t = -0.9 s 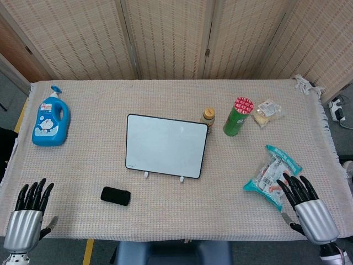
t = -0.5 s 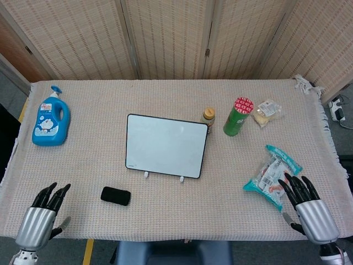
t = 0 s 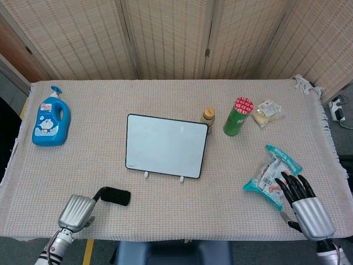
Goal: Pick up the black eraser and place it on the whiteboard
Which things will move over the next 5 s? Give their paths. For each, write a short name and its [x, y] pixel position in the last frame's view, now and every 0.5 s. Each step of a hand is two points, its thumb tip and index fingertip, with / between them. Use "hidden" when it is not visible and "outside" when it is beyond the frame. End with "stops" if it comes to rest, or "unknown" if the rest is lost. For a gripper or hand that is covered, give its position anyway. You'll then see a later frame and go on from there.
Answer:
black eraser: [116, 196] [116, 196] [115, 196] [117, 181] [139, 161] [150, 156] [153, 155] stops
left robot hand: [94, 218]/[106, 188] [112, 208]/[121, 186] [113, 206]/[121, 185] [116, 192]/[122, 171] [141, 172]/[150, 160] [152, 167]/[160, 153] [154, 166]/[163, 152] [155, 166]/[163, 149] [155, 172]/[165, 150] [130, 185]/[139, 158] [93, 198]/[99, 167]

